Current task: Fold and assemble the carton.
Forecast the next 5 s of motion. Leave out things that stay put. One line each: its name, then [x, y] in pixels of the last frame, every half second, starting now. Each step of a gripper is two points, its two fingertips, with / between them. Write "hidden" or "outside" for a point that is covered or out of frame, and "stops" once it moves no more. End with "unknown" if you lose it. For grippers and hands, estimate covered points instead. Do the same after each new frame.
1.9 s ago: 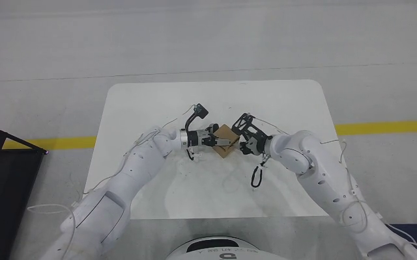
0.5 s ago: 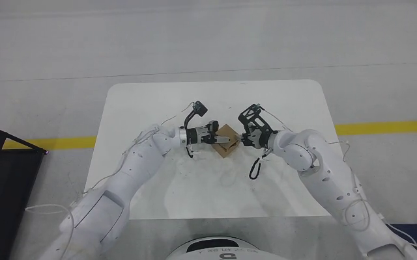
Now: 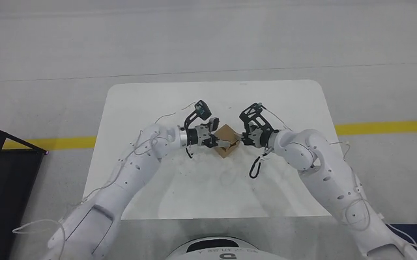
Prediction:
robot's left gripper: [218, 122]/[231, 146] [209, 113]/[227, 145] [213, 116]/[229, 152] [212, 114]/[228, 148] [209, 112]/[226, 143] [199, 105]/[220, 136] [190, 104]/[212, 136] [204, 110]/[217, 143] [207, 110]/[217, 139] [209, 110]/[219, 138] [204, 109]/[216, 136]
robot's right gripper: [233, 136]/[246, 127] [232, 136]/[245, 127] [232, 136]/[245, 127] [232, 137]/[245, 127] [232, 138]/[245, 128] [231, 138]/[244, 128] [230, 139]/[245, 128] [229, 140]/[245, 128] [229, 141]/[244, 128] [229, 136]/[242, 128] [230, 127]/[242, 123]

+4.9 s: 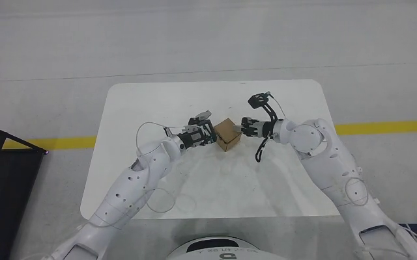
robot's left gripper: [206, 110]/[217, 136] [201, 107]/[213, 134] [202, 106]/[213, 132] [205, 110]/[213, 127] [209, 111]/[218, 132] [206, 110]/[216, 133] [205, 105]/[218, 132] [211, 108]/[221, 131] [210, 113]/[218, 130] [210, 111]/[219, 132] [209, 110]/[223, 140]
robot's right gripper: [230, 128]/[242, 123] [228, 130]/[239, 126] [226, 133]/[237, 128] [225, 134]/[236, 129] [225, 135]/[236, 130] [225, 135]/[236, 130] stops

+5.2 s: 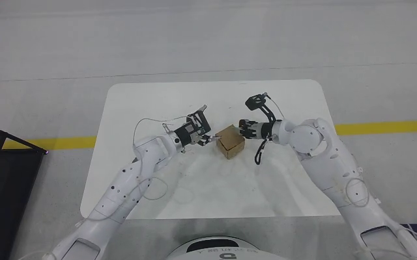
brown cardboard carton: [231, 142] [229, 144] [229, 144] [229, 144] [229, 144] [223, 138] [222, 136] [222, 136] [224, 137] [227, 139] [229, 140]
robot's left gripper: [203, 105]/[221, 139] [180, 97]/[206, 126] [177, 97]/[204, 122] [181, 98]/[207, 124] [183, 100]/[208, 126] [183, 106]/[206, 133] [196, 115]/[213, 146] [183, 112]/[204, 140] [188, 106]/[210, 133] [191, 109]/[211, 137] [184, 101]/[208, 127]
robot's right gripper: [229, 130]/[240, 126] [233, 132]/[233, 131] [228, 136]/[229, 136] [228, 136]/[228, 135] [247, 159]/[247, 158] [231, 138]/[231, 138] [241, 138]/[241, 138] [247, 140]/[247, 139] [250, 139]/[250, 139] [251, 139]/[252, 139] [254, 137]/[254, 136]

